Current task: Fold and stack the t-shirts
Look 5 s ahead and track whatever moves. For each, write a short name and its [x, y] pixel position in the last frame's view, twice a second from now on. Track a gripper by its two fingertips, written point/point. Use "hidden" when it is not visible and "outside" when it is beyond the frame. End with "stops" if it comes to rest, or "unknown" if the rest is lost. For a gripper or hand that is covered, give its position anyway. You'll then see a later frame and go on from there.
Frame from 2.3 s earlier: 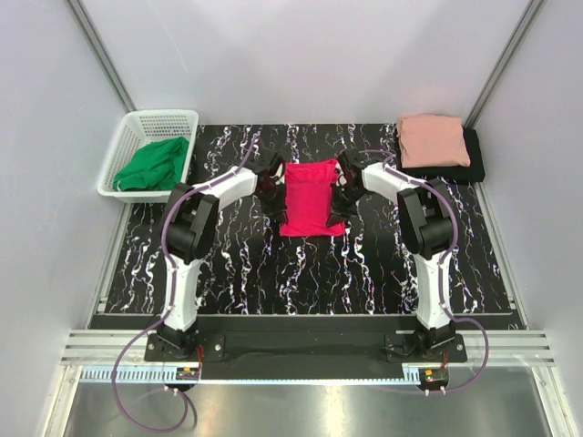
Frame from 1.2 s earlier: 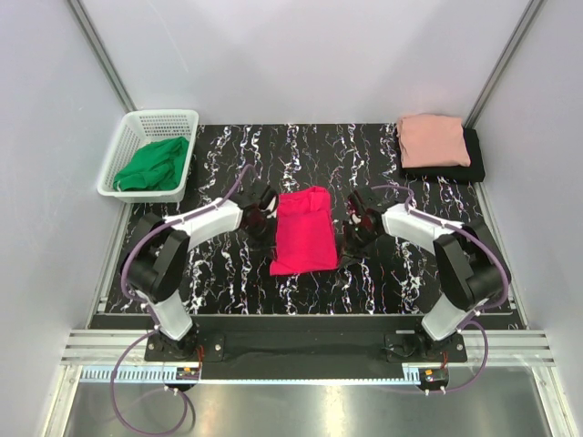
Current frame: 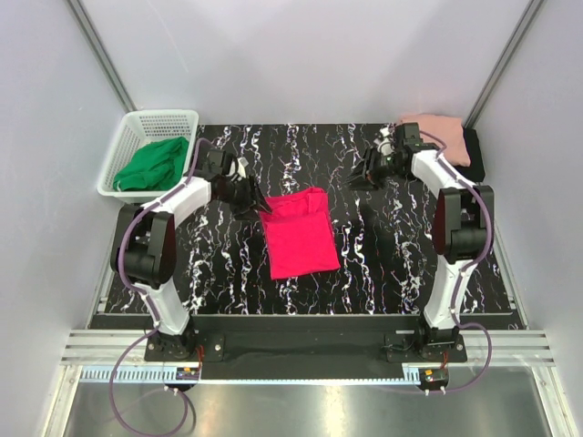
red t-shirt: [301, 234] [301, 234] [301, 234] [301, 234] [301, 234] [301, 234] [301, 234] [301, 234] [301, 228] [301, 219] [301, 211]
robot's left gripper: [260, 217]/[271, 212] [262, 219]/[272, 213] [267, 227]/[277, 222] [266, 229]/[276, 224] [267, 230]/[277, 225] [268, 228]/[277, 224] [271, 227]/[277, 224] [274, 226]/[274, 226] [274, 221]/[274, 221] [275, 204]/[275, 204] [273, 199]/[273, 199]
robot's right gripper: [343, 184]/[348, 188] [334, 206]/[338, 211] [327, 214]/[332, 220] [325, 212]/[330, 218] [322, 213]/[327, 218] [322, 213]/[327, 218] [319, 218]/[320, 219] [320, 219]/[320, 219] [320, 209]/[320, 209] [318, 198]/[318, 198] [317, 185]/[317, 185]

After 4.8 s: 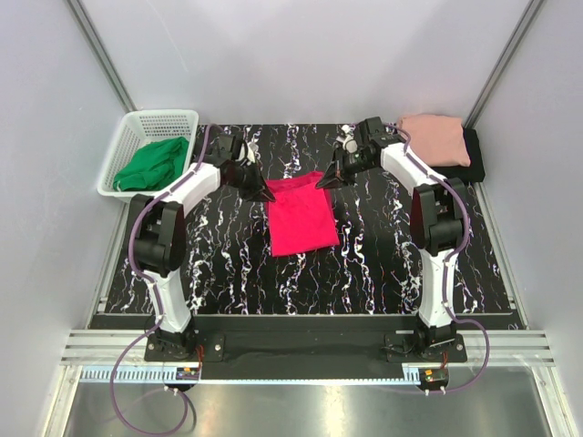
robot's left gripper: [274, 199]/[274, 199] [272, 189]/[272, 189] [273, 180]/[273, 180] [272, 184]/[272, 184] [269, 180]/[269, 180] [269, 183]/[269, 183] [267, 186]/[267, 186] [261, 192]/[266, 189] [256, 188]/[261, 185] [259, 172]/[265, 168] [273, 184]/[279, 181]
robot's right gripper: [317, 189]/[317, 189] [317, 176]/[317, 176] [315, 166]/[315, 166] [314, 171]/[314, 171] [312, 167]/[312, 167] [312, 171]/[312, 171] [313, 176]/[313, 176] [316, 173]/[318, 176] [327, 152]/[328, 153] [309, 142]/[309, 143] [305, 173]/[306, 174]

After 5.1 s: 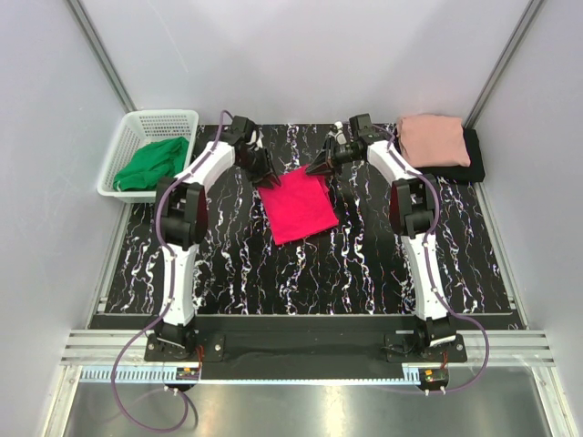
robot's left gripper: [273, 187]/[279, 184] [273, 191]/[278, 188] [270, 198]/[275, 195] [265, 202]/[270, 199] [262, 204]/[267, 201] [264, 182]/[269, 180] [267, 189]/[272, 186] [268, 189]/[273, 186] [266, 194]/[273, 190] [261, 208]/[261, 208] [274, 231]/[274, 231]
robot's right gripper: [305, 174]/[306, 174] [305, 182]/[305, 183] [306, 185]/[307, 186] [309, 187]/[310, 187] [317, 186]/[317, 187] [317, 196]/[317, 196] [318, 221]/[319, 222] [322, 237]/[322, 237] [322, 229]/[324, 230] [328, 205]/[328, 205] [325, 209]/[325, 209]

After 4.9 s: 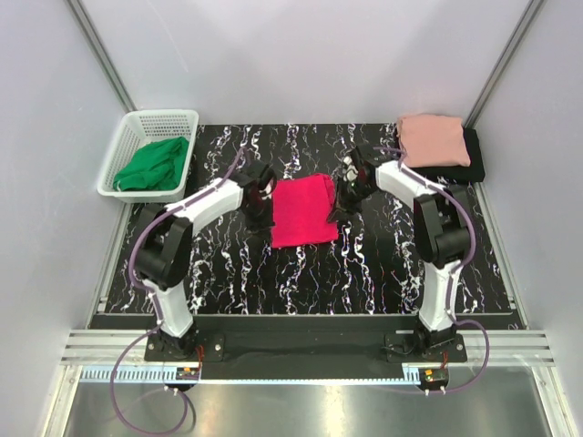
red t-shirt: [302, 210] [302, 210] [302, 210] [306, 206] [312, 200] [318, 194] [326, 190] [330, 189] stops
robot's left gripper: [271, 239]/[271, 239] [281, 217]/[281, 217] [281, 223]/[281, 223] [287, 214]/[287, 214] [292, 210]/[292, 210] [296, 207]/[296, 207] [304, 201]/[304, 201] [308, 201]/[308, 201] [282, 203]/[284, 203] [264, 208]/[266, 208] [260, 220]/[261, 219]
robot's right gripper: [328, 221]/[328, 221] [317, 194]/[317, 194] [317, 213]/[317, 213] [318, 214]/[318, 214] [331, 200]/[331, 200] [334, 197]/[334, 197] [343, 195]/[343, 195] [349, 193]/[349, 193] [364, 169]/[369, 173] [366, 184]/[369, 189] [364, 194]/[367, 200]

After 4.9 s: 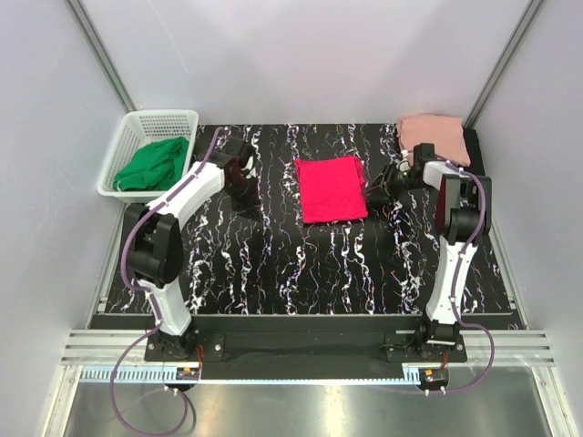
robot's left gripper: [260, 220]/[261, 220] [263, 222]/[263, 222] [264, 226]/[264, 226] [264, 225]/[264, 225] [264, 225]/[264, 225] [263, 228]/[263, 228] [263, 228]/[263, 228] [267, 219]/[267, 219] [274, 210]/[277, 209] [273, 218]/[274, 217] [272, 221]/[273, 221]
robot's right gripper: [363, 193]/[366, 199] [379, 195]/[381, 201] [374, 194]/[376, 200] [361, 200]/[364, 206] [365, 200]/[371, 206] [358, 197]/[364, 203] [358, 190]/[364, 197] [359, 183]/[366, 190] [367, 182]/[373, 190] [355, 182]/[361, 190] [354, 184]/[359, 192]

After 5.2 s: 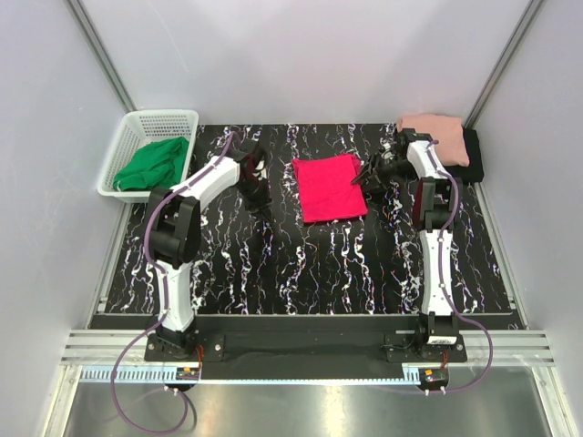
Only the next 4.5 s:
red t-shirt: [330, 188] [323, 189] [321, 189] [328, 180] [338, 172] [344, 168] [352, 162] [360, 157] [370, 152] [381, 151]
robot's left gripper: [272, 222]/[273, 222] [271, 227]/[271, 226] [269, 225]/[270, 225] [267, 230]/[268, 230] [267, 230]/[267, 229] [267, 231]/[267, 231] [268, 231]/[268, 231] [268, 232]/[268, 232] [270, 234]/[270, 234] [273, 235]/[273, 235]
robot's right gripper: [351, 185]/[357, 193] [340, 193]/[344, 198] [342, 196]/[342, 196] [348, 180]/[348, 180] [361, 178]/[361, 178] [363, 169]/[363, 169] [374, 164]/[374, 164] [375, 158]/[375, 158] [386, 146]/[386, 146] [399, 147]/[399, 147]

